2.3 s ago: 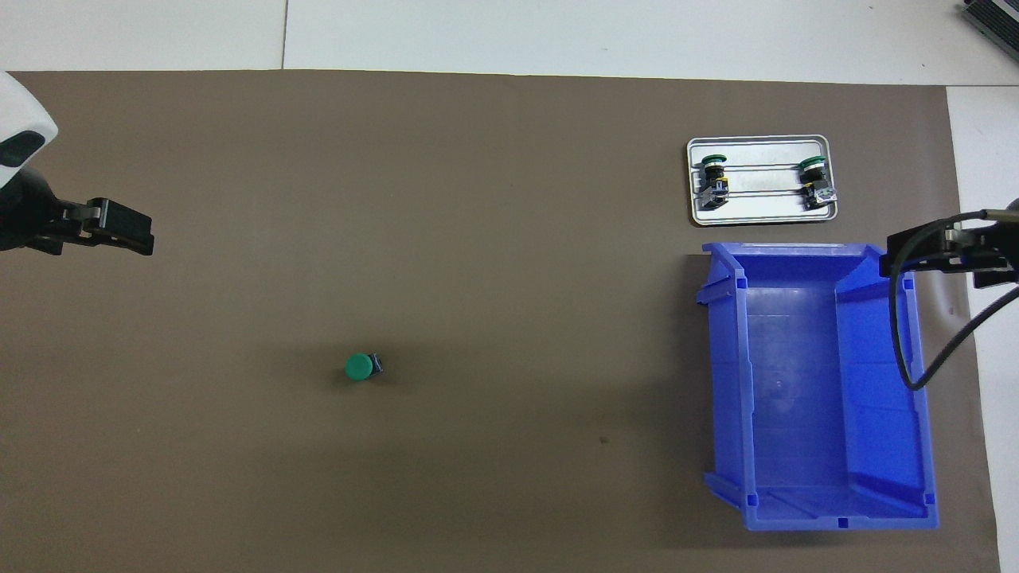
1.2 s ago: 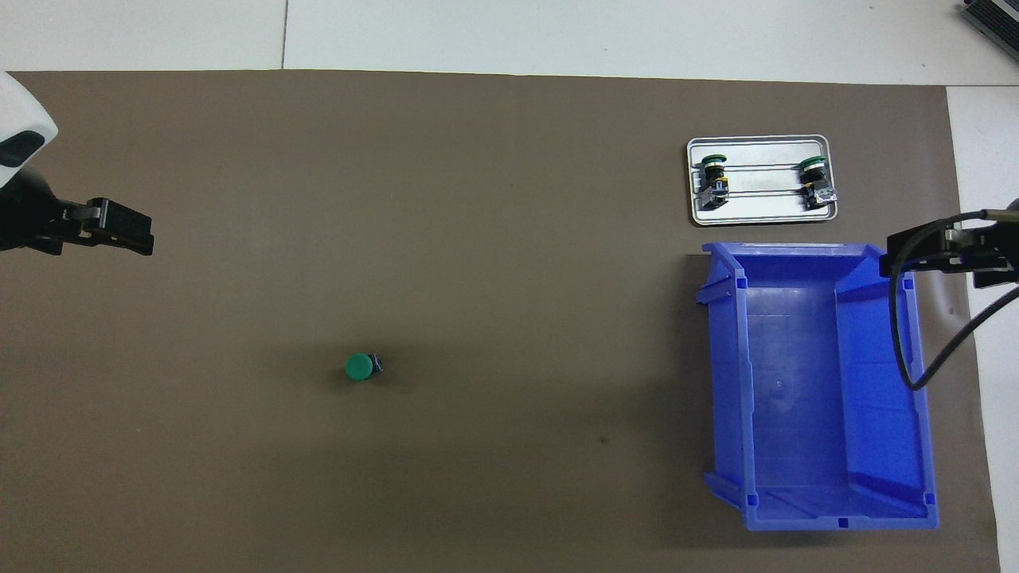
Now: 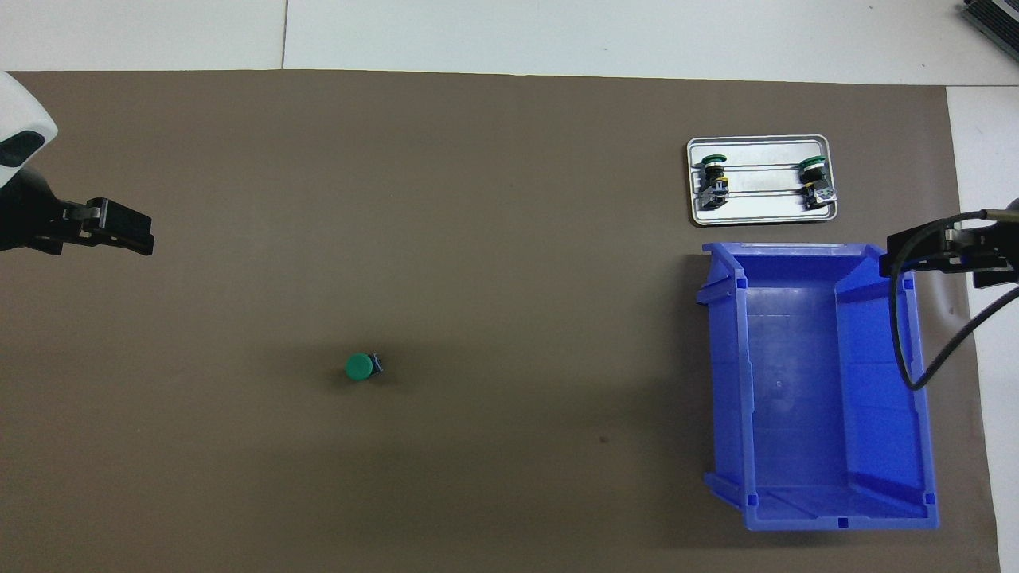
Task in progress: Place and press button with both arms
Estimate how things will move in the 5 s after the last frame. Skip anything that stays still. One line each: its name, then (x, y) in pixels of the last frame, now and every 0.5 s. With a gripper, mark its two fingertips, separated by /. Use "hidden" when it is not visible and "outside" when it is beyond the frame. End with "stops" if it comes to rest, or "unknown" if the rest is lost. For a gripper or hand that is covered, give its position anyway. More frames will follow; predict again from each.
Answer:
robot's right gripper: (976, 277)/(887, 267) (976, 277)/(887, 267) (976, 277)/(887, 267) (968, 278)/(878, 270) (777, 278)/(693, 270) (606, 299)/(528, 290) (480, 302)/(409, 294) (425, 326)/(358, 325) (417, 326)/(352, 326) (396, 344)/(333, 348) (388, 358)/(329, 364)

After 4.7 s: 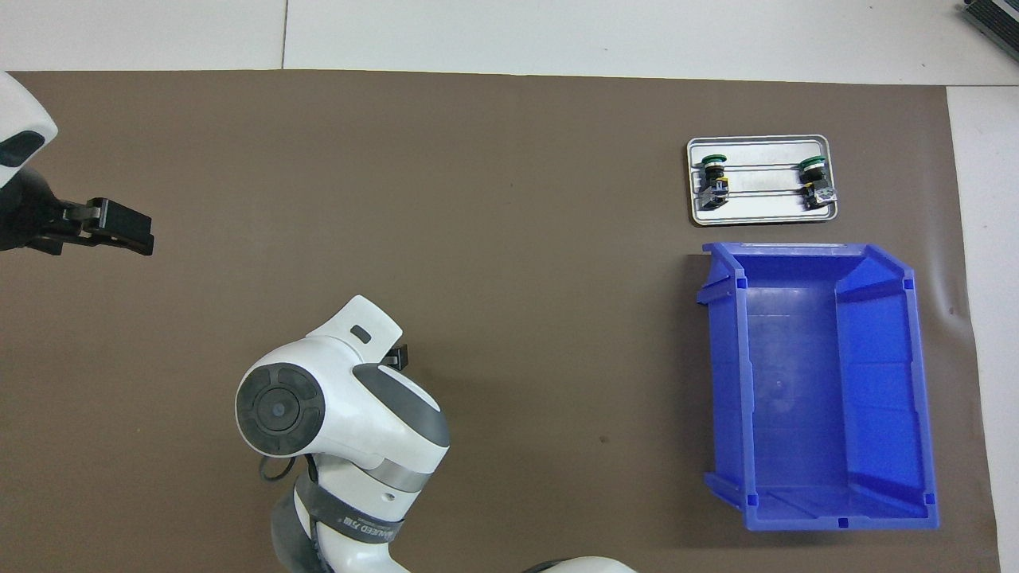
robot's right gripper: (389, 349)/(327, 354) (388, 364)/(331, 371) (381, 370)/(339, 375) (369, 368)/(343, 371) (374, 354)/(348, 355) (454, 314)/(426, 310) (582, 280)/(553, 271) (742, 248)/(712, 240) (834, 242)/(806, 235) (810, 256)/(785, 249) (813, 263)/(788, 256)

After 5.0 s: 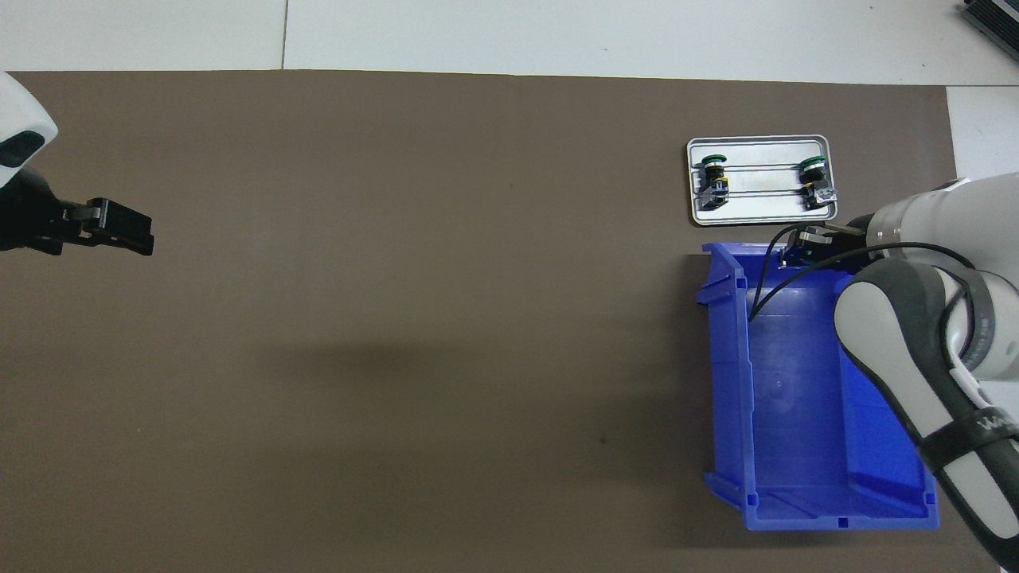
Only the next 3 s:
robot's right gripper: (813, 265)/(788, 257) (815, 294)/(790, 287) (806, 301)/(782, 294) (818, 304)/(773, 290) (844, 295)/(786, 279) (902, 270)/(828, 259) (942, 249)/(858, 239)

